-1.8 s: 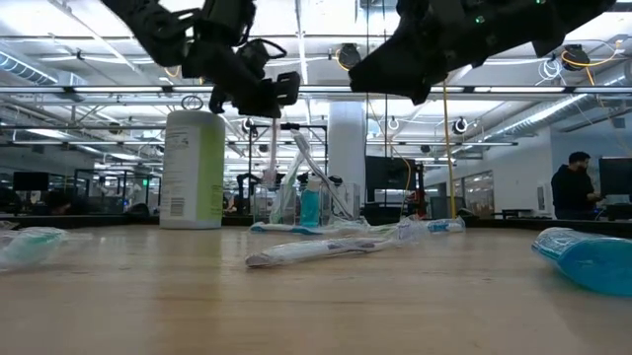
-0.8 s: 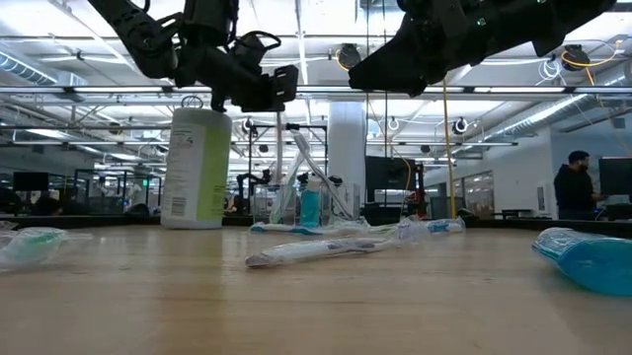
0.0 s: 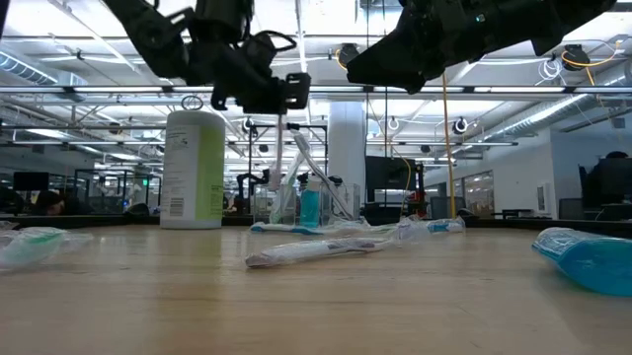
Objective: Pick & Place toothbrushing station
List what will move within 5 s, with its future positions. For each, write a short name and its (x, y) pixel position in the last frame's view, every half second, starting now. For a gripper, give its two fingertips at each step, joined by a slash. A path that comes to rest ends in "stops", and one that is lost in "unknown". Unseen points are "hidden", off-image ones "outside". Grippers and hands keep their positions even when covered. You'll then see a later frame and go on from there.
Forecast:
wrapped orange and white toothbrush: (278, 144) (278, 166) (271, 178) stops
wrapped blue and white toothbrush: (434, 227) (434, 227) (434, 227) (434, 227) (434, 227) (434, 227) (434, 227) (435, 227) (436, 227) (454, 229) (423, 181)
robot's left gripper: (285, 109)/(286, 109) (283, 130)/(286, 130) (274, 132)/(281, 134) (260, 113)/(273, 116) (243, 52)/(254, 52) (243, 40)/(254, 36) (262, 62)/(271, 59) stops
robot's right gripper: (350, 68)/(351, 77) (350, 69)/(351, 77) (344, 56)/(344, 61) (339, 59)/(342, 62) (339, 68)/(343, 68) (344, 95)/(350, 96) (389, 170)/(394, 168) (413, 188)/(407, 183) (427, 229)/(420, 222) (431, 234)/(428, 231) (383, 195)/(383, 195)

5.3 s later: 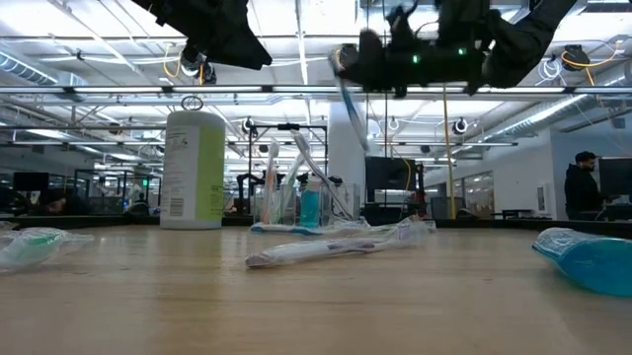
wrapped blue and white toothbrush: (351, 106) (344, 129) (338, 152) (330, 170) (324, 174) stops
robot's left gripper: (263, 65)/(272, 61) (266, 59)/(274, 56) (266, 58)/(274, 56) (265, 62)/(272, 62) (264, 63)/(272, 62) (266, 67)/(273, 64) (279, 83)/(285, 80) (263, 116)/(269, 111) (138, 183)/(144, 178) outside outside
robot's right gripper: (338, 76)/(339, 77) (348, 85)/(348, 86) (334, 134)/(335, 134) (329, 155)/(333, 156) (332, 163)/(337, 163) (387, 138)/(392, 139) (441, 96)/(441, 99) (438, 38)/(439, 42) (396, 10)/(397, 13) (374, 30)/(378, 32) (374, 17)/(376, 20)

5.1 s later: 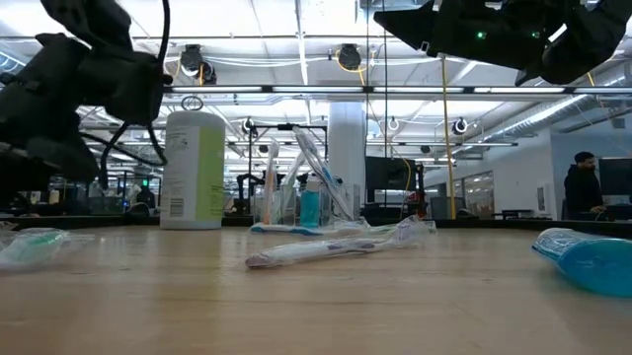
wrapped orange and white toothbrush: hidden hidden (5, 233) (90, 189) (220, 135) (274, 138) (281, 172) (287, 181) stops
robot's left gripper: outside outside outside (104, 174)/(105, 174) (262, 106)/(262, 106) (268, 110)/(269, 110) (286, 153)/(287, 153) (292, 164)/(295, 165) (257, 124)/(265, 127) (228, 85)/(236, 85) (230, 89)/(238, 90)
robot's right gripper: (374, 17)/(376, 20) (374, 19)/(375, 25) (374, 19)/(375, 25) (374, 18)/(375, 23) (374, 18)/(375, 23) (374, 18)/(375, 23) (374, 20)/(375, 24) (374, 20)/(375, 24) (372, 28)/(373, 32) (371, 80)/(370, 81) (350, 155)/(351, 155)

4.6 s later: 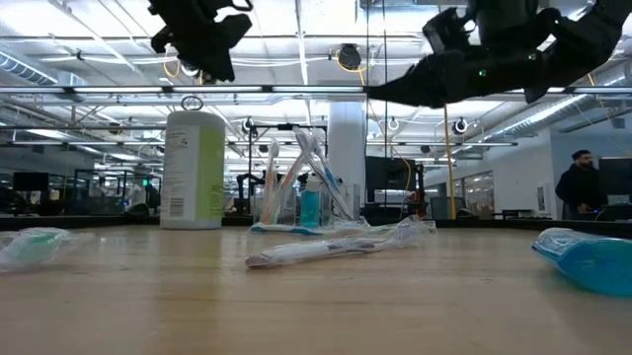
robot's left gripper: (227, 81)/(235, 81) (232, 91)/(239, 91) (243, 109)/(248, 107) (167, 112)/(169, 102) outside outside outside outside outside outside outside
robot's right gripper: (370, 91)/(369, 92) (357, 179)/(358, 177) (375, 217)/(378, 212) (364, 155)/(366, 152) (349, 113)/(352, 109) stops

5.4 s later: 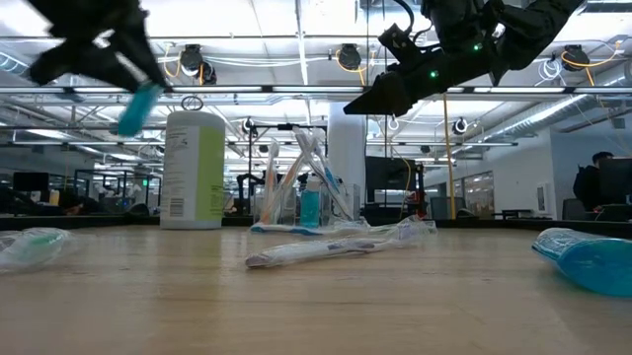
small blue mouthwash bottle: (139, 106) (220, 135) (301, 164) (304, 164) (307, 165) (304, 173) (302, 179) (299, 197) stops
robot's left gripper: (154, 101)/(166, 91) (274, 93)/(284, 86) (302, 148)/(312, 144) (307, 136)/(316, 132) (303, 147)/(312, 144) (306, 159)/(314, 158) (307, 164)/(315, 162) (303, 162)/(318, 160) (303, 125)/(318, 120) (301, 113)/(312, 109) (299, 126)/(308, 122)

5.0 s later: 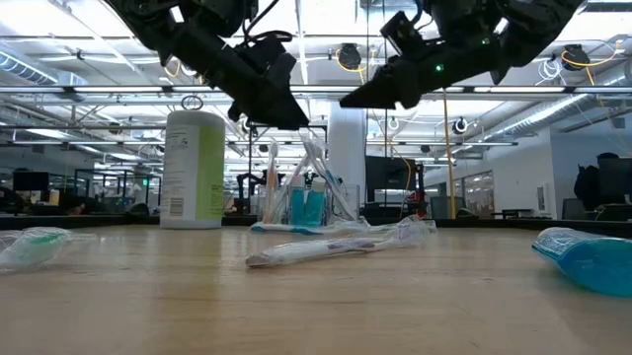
wrapped pale green toothbrush: (389, 230) (389, 230) (389, 230) (390, 230) (397, 230) (379, 159) (351, 114) (344, 137) (335, 160) (333, 173) (331, 176)
robot's left gripper: (299, 126)/(308, 122) (302, 121)/(312, 116) (303, 120)/(312, 115) (304, 117)/(314, 111) (305, 115)/(315, 109) stops
robot's right gripper: (343, 101)/(344, 100) (360, 182)/(360, 177) (368, 211)/(370, 206) (361, 230)/(364, 224) (369, 238)/(370, 235) (355, 166)/(356, 166) (347, 69)/(347, 69) (340, 107)/(340, 107) (333, 129)/(333, 129) (339, 155)/(339, 155) (339, 157)/(342, 157)

